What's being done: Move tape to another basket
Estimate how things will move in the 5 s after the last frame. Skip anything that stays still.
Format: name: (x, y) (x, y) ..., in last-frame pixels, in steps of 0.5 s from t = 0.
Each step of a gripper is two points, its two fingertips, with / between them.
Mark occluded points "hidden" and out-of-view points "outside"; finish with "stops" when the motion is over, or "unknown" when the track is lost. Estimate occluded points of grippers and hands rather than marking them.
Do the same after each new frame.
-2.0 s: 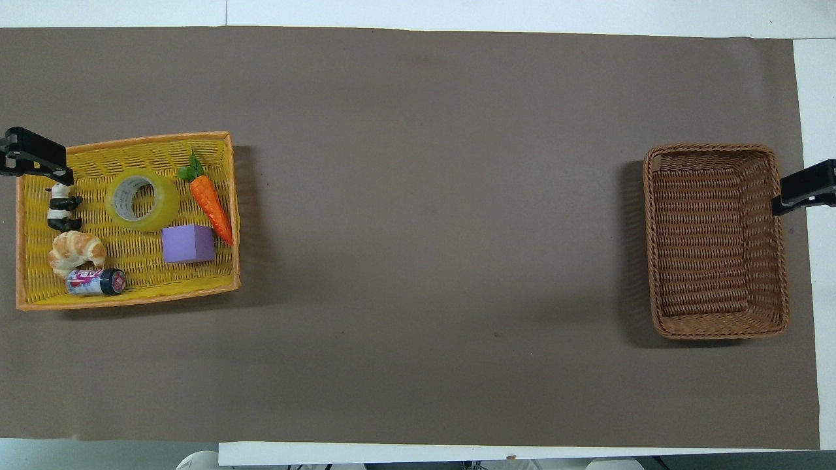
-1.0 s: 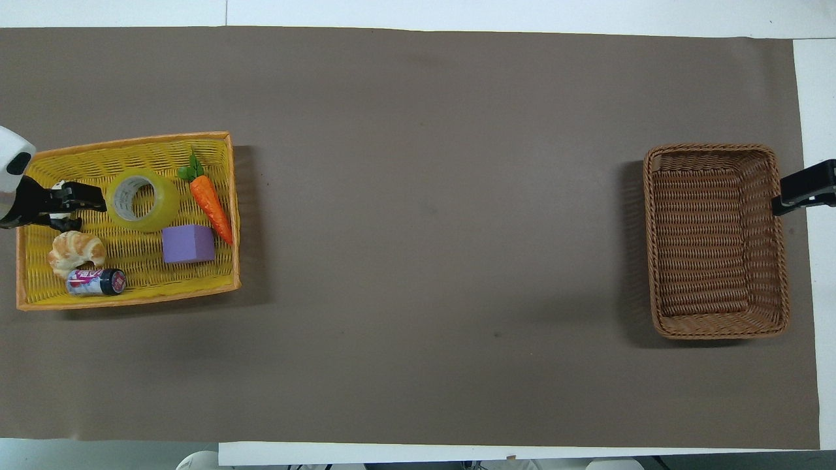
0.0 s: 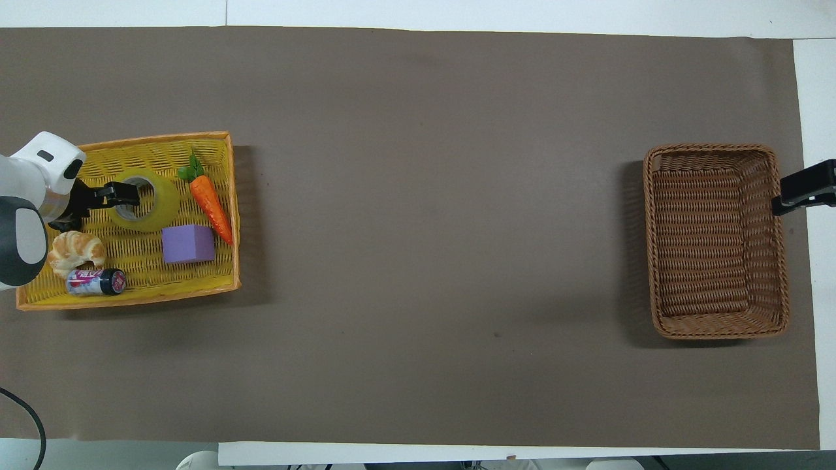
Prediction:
yellow tape roll: (142, 200) (144, 200) (146, 196) (198, 144) (327, 171) (331, 166) stops
robot's left gripper: (130, 198)/(83, 210) (136, 209)/(111, 215) (128, 203)/(117, 206) (158, 152)/(146, 157) (334, 193)/(321, 197) (310, 179)/(296, 184) (315, 181)/(301, 186) stops
robot's right gripper: outside/(777, 207) outside/(777, 207) outside/(777, 207) outside/(777, 207) outside/(778, 207) (811, 208)/(764, 196) (618, 166)/(598, 143) (493, 153)/(471, 127) (430, 161)/(404, 136) (394, 173)/(366, 150) (381, 179)/(352, 158)

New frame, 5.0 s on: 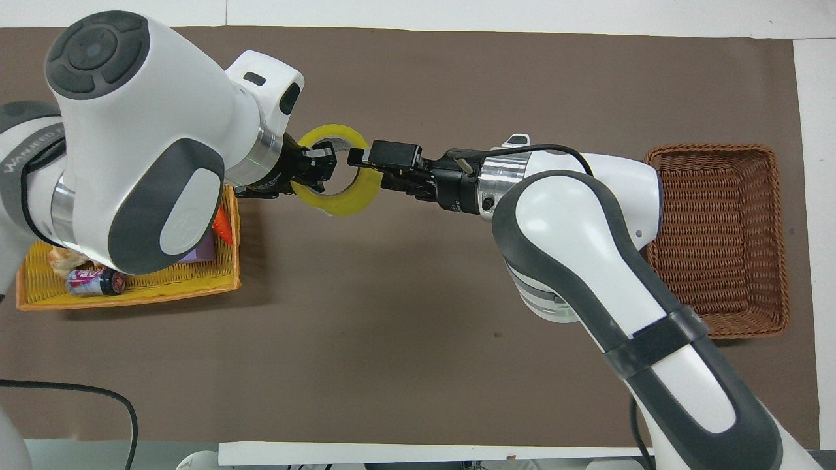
yellow tape roll: (336, 170) (336, 172) (337, 171) (347, 167) (456, 149) (650, 181) (737, 236) (714, 248) (728, 245) (747, 239) (754, 235)
robot's left gripper: (316, 183)/(302, 188) (315, 186)/(302, 191) (317, 185)/(299, 191) (231, 157)/(170, 189) (8, 153)/outside (3, 159)/outside outside (39, 164)/outside (45, 165)/outside stops
robot's right gripper: (382, 179)/(352, 158) (371, 175)/(353, 161) (371, 175)/(353, 161) (376, 173)/(359, 158) (490, 147)/(478, 133) (683, 172)/(680, 164) (768, 239)/(764, 237) (732, 241)/(726, 240) (745, 239)/(731, 241) (809, 209)/(778, 222) outside/(785, 221)

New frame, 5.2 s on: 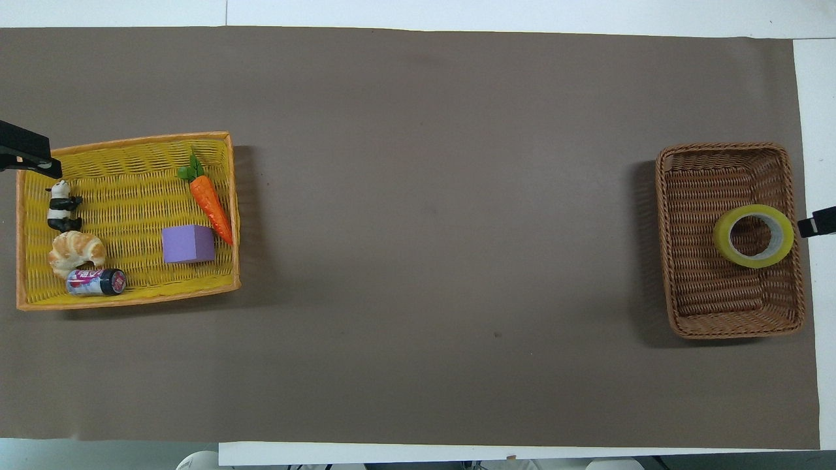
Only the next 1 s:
robot's right gripper: outside/(802, 228) outside outside/(812, 208)

